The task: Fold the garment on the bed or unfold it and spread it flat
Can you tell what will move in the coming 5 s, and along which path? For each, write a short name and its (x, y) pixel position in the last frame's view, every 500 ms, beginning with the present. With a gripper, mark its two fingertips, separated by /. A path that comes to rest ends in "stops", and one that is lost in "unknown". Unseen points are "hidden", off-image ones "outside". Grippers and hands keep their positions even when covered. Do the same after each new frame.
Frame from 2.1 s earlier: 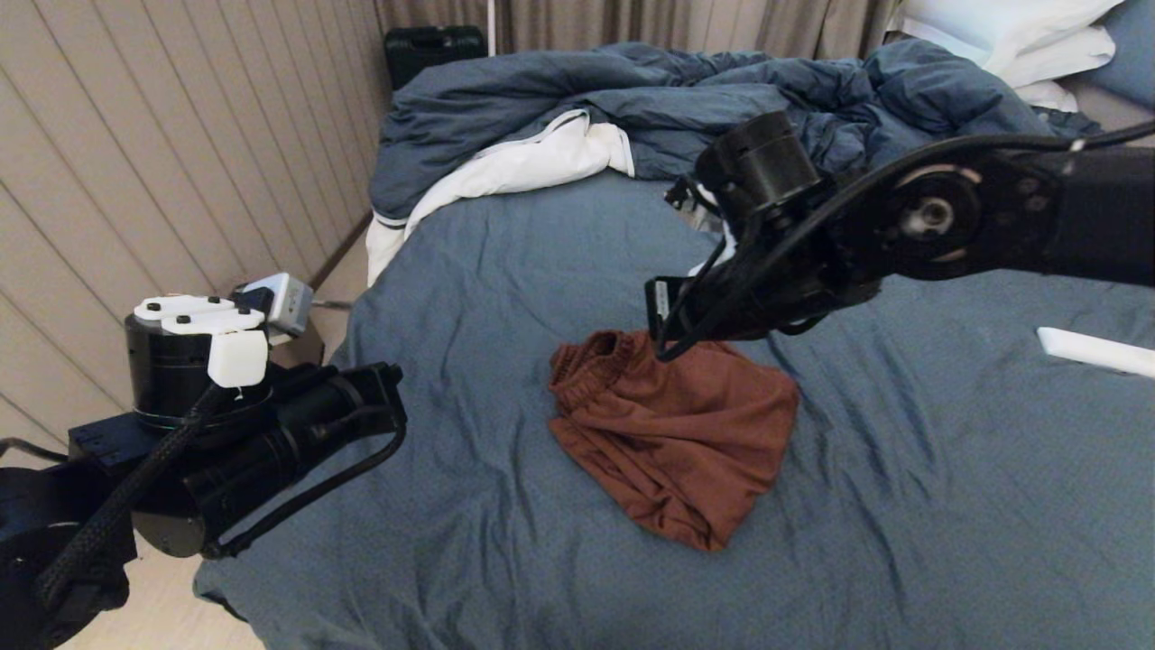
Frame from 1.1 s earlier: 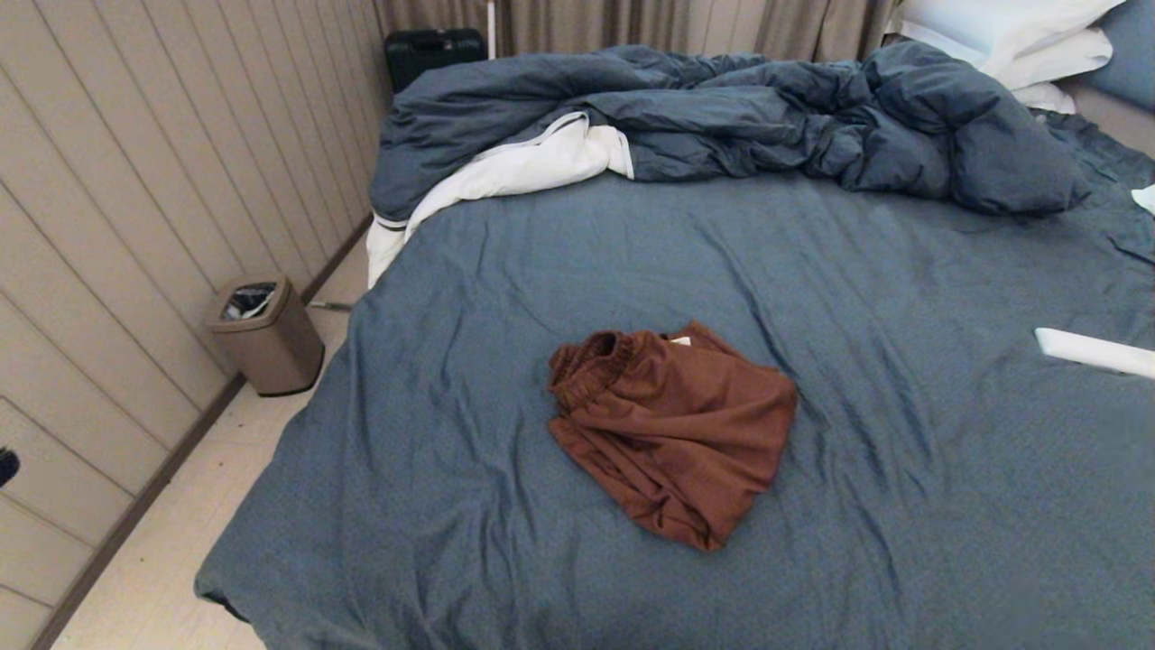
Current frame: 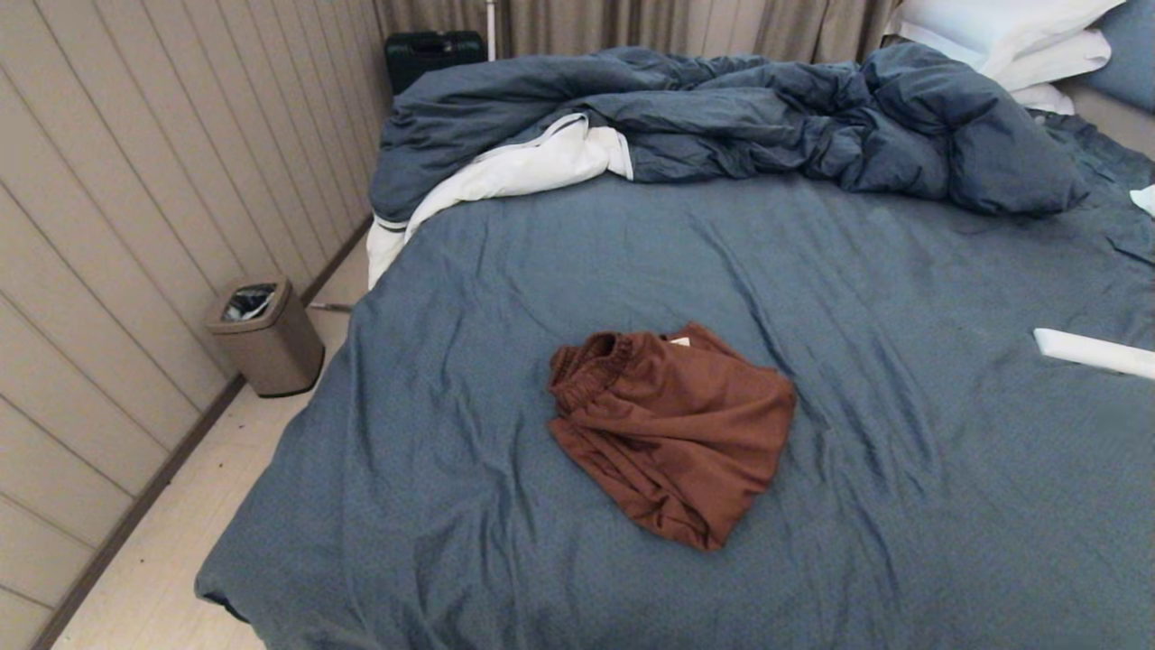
robot's right gripper: outside outside outside outside outside outside outside outside (960, 266)/(964, 266) (744, 361)/(747, 361) (652, 397)/(696, 381)

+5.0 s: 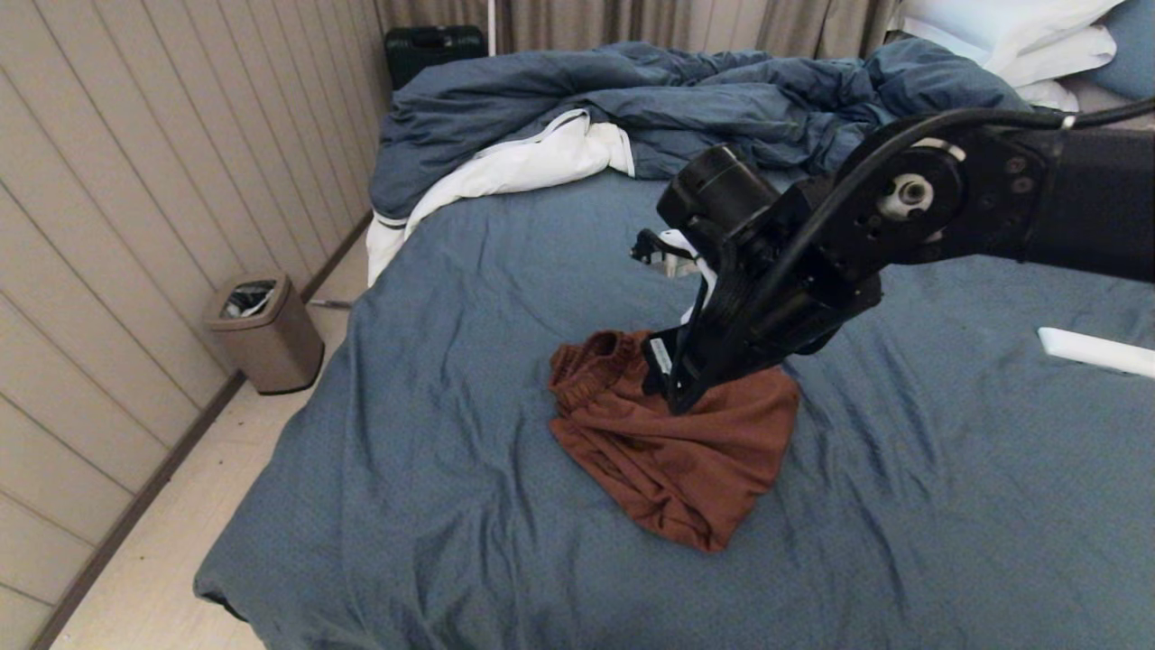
rust-brown shorts: (677, 430) (677, 430) (677, 430) (677, 430) (677, 430) (685, 428) (706, 421) (760, 426) (795, 450) (822, 486) (827, 494)
robot's right gripper: (652, 397)/(696, 381) (590, 385)/(658, 363) (555, 388)/(630, 358) (554, 402)/(627, 369) (583, 394)/(615, 379) (621, 351)/(629, 348) (749, 318)/(759, 316) (935, 372)/(946, 371) (1036, 481)/(1049, 482) (1049, 558)/(1094, 563) (1018, 530)/(1125, 542)

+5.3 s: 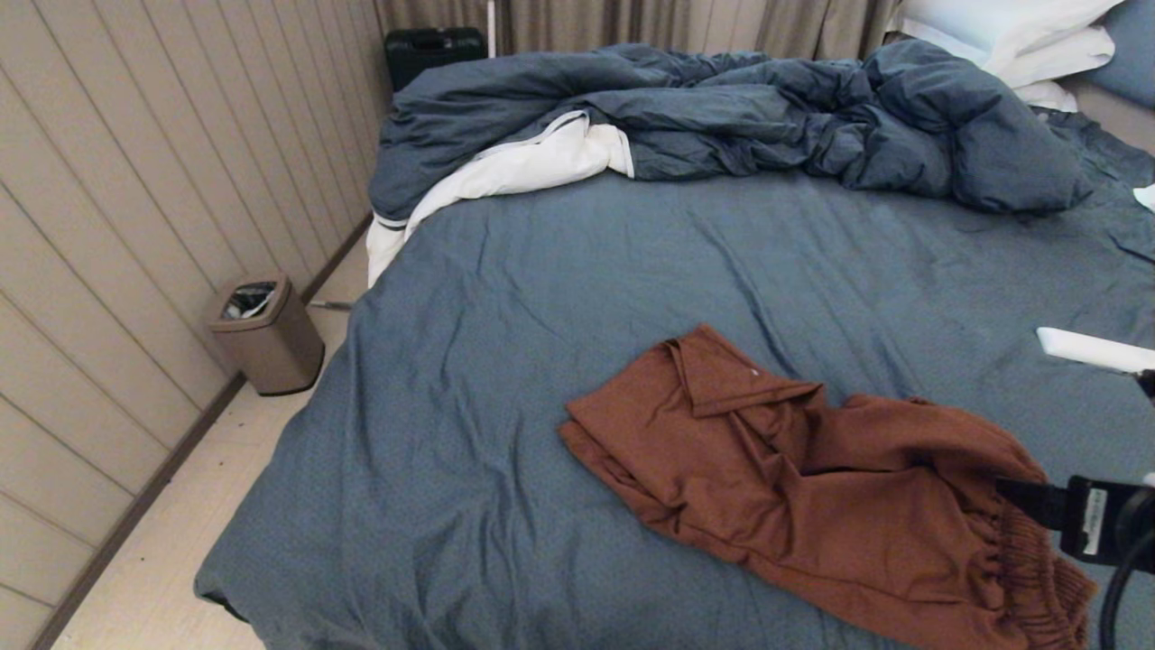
rust-brown shorts: (830, 500) (830, 500) (830, 500) (830, 500) (830, 500) (830, 500) (830, 500) (828, 498) (802, 487) (712, 472) (655, 469)
robot's left gripper: outside outside outside (268, 373)/(277, 374) (507, 405)/(572, 408) (553, 453)/(634, 444) (561, 458)/(645, 445) (584, 432)/(626, 423) (547, 422)/(550, 421) (456, 434)/(459, 433) (400, 442)/(404, 441)
robot's right gripper: (998, 488)/(1120, 502) (1004, 477)/(1091, 492) (1068, 448)/(1073, 449) (1043, 412)/(1046, 413) (1021, 432)/(1024, 433) (1042, 456)/(1045, 457) (1044, 464)/(1047, 465) (1043, 465)/(1047, 466) (1041, 463)/(1044, 464) (1025, 454)/(1029, 455) (1003, 456)/(1007, 457)

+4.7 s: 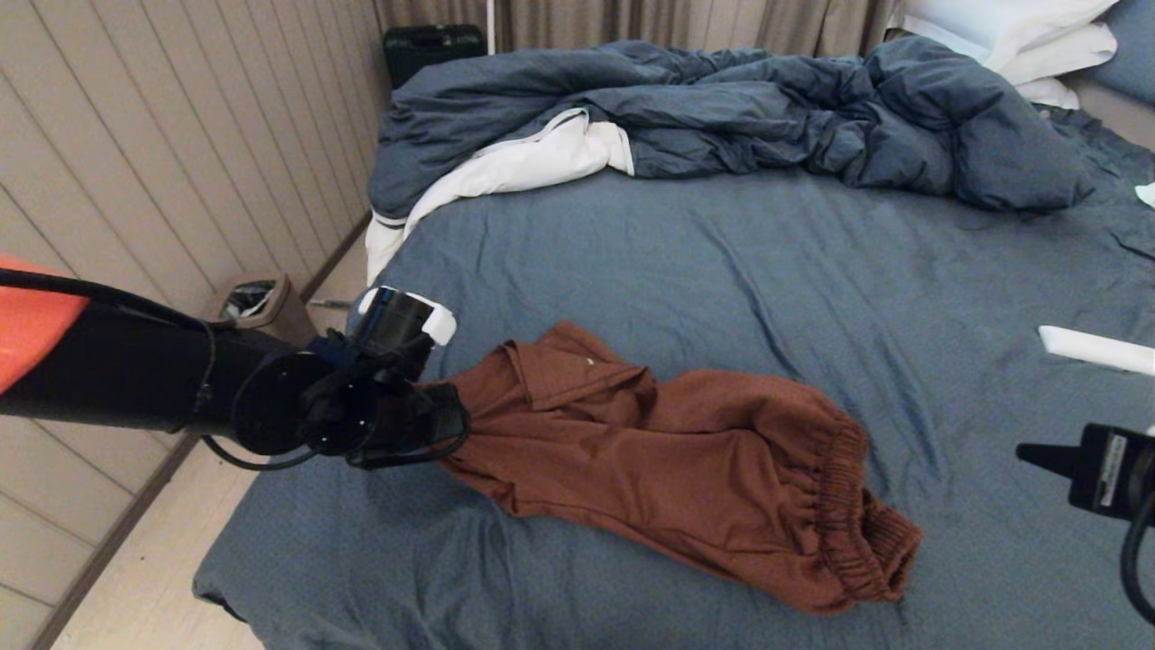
rust-brown shorts: (673, 468) (646, 469) stops
robot's left gripper: (426, 434)/(429, 433) (395, 445)/(413, 440) (367, 440)/(431, 424) (313, 372)/(384, 355) (436, 353)/(438, 353) (507, 399)/(524, 397) (482, 389)/(535, 375) (481, 386)/(545, 368) (485, 372)/(554, 352) (505, 370)/(552, 356) (526, 365)/(527, 365)
robot's right gripper: (1019, 455)/(1022, 456) (997, 457)/(1009, 460) (966, 448)/(1037, 461) (960, 430)/(1043, 444) (945, 412)/(949, 413) (897, 405)/(900, 406) (878, 400)/(880, 400) (872, 406)/(874, 407) stops

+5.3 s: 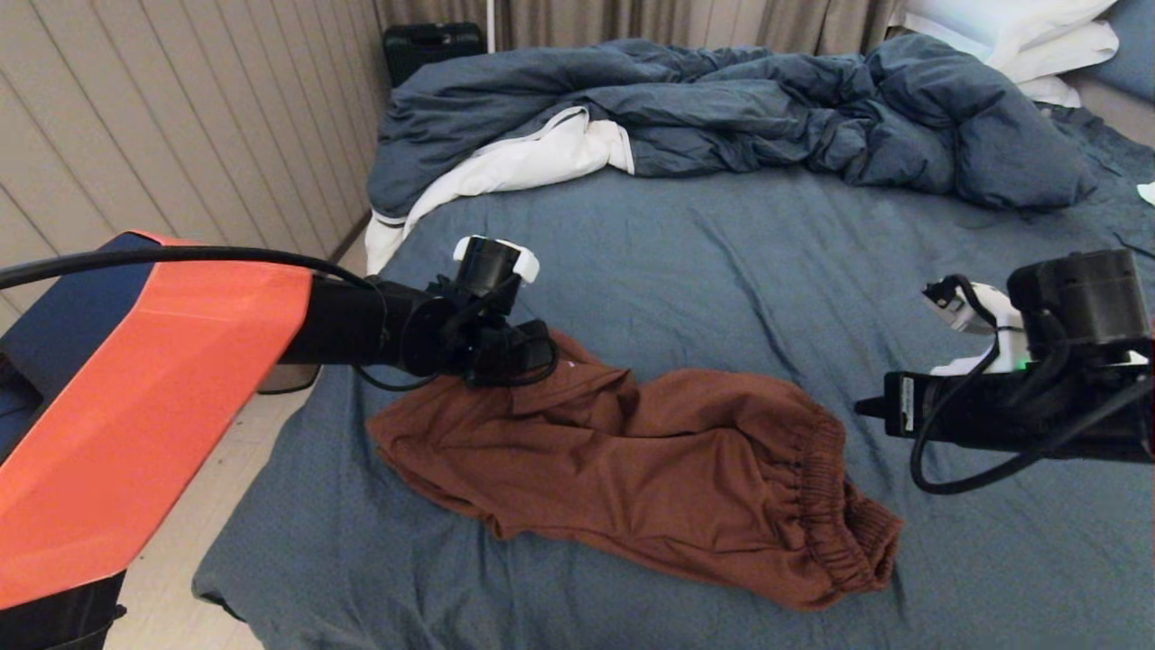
rust-brown shorts: (641, 469) (641, 469) (640, 469) (638, 469) (635, 469) (632, 468) (627, 459) (632, 422) (646, 370) (661, 316) (677, 262)
robot's left gripper: (526, 364)/(527, 364) (523, 366)/(525, 366) (522, 366)/(524, 365) (522, 364)/(523, 364) (522, 364)/(524, 363) (515, 347)/(517, 347) (491, 322)/(493, 322) (459, 269)/(460, 268) (417, 185)/(419, 184) (406, 102)/(408, 100) outside
robot's right gripper: (858, 413)/(860, 413) (836, 412)/(854, 413) (807, 415)/(866, 418) (769, 420)/(838, 422) (761, 430)/(799, 430) (783, 418)/(786, 418) (797, 403)/(801, 403) (852, 368)/(856, 368) (904, 297)/(908, 298) (958, 223)/(961, 224) (1024, 184)/(1025, 185)

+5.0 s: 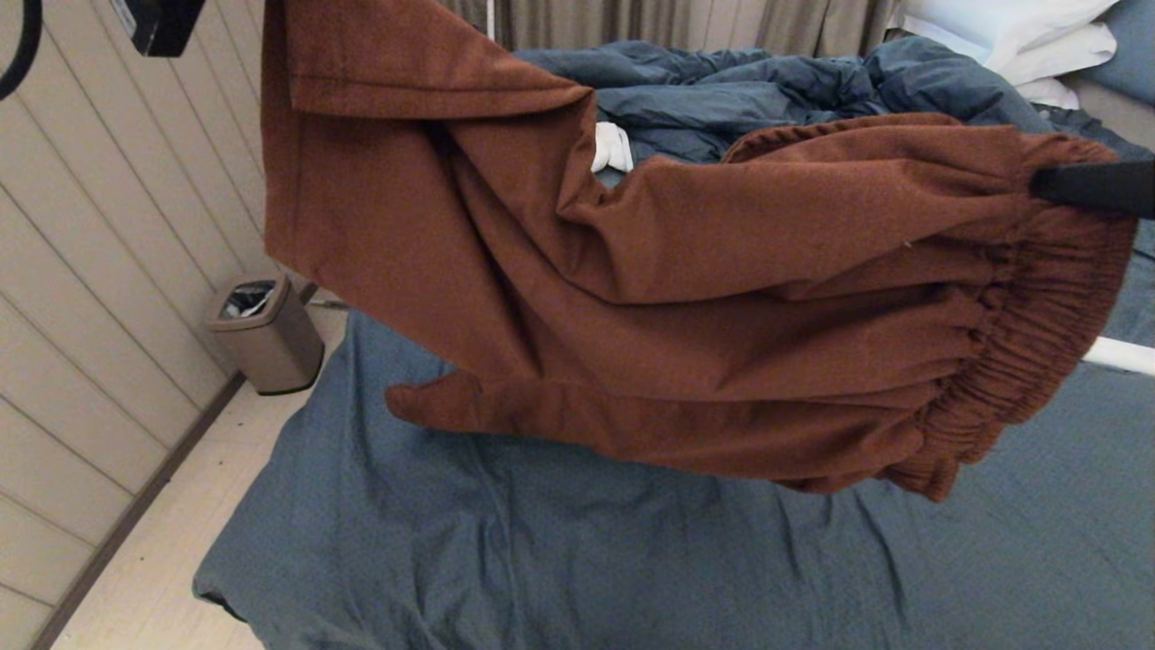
rust-brown shorts: (677, 262) (684, 232) (652, 226) (637, 229) (632, 234) (632, 259) (633, 288) (633, 316) (624, 343) (616, 370) (614, 379)
robot's left gripper: outside outside outside outside outside outside outside (455, 124)/(457, 123) (479, 206)/(480, 206) (481, 242)/(492, 240) (463, 250)/(508, 245)
robot's right gripper: (1024, 184)/(1025, 185) (1121, 120)/(1118, 122) outside outside outside outside (933, 103)/(937, 105) (852, 201)/(855, 202) (810, 255)/(813, 256) (794, 284)/(797, 284) (794, 278)/(798, 279)

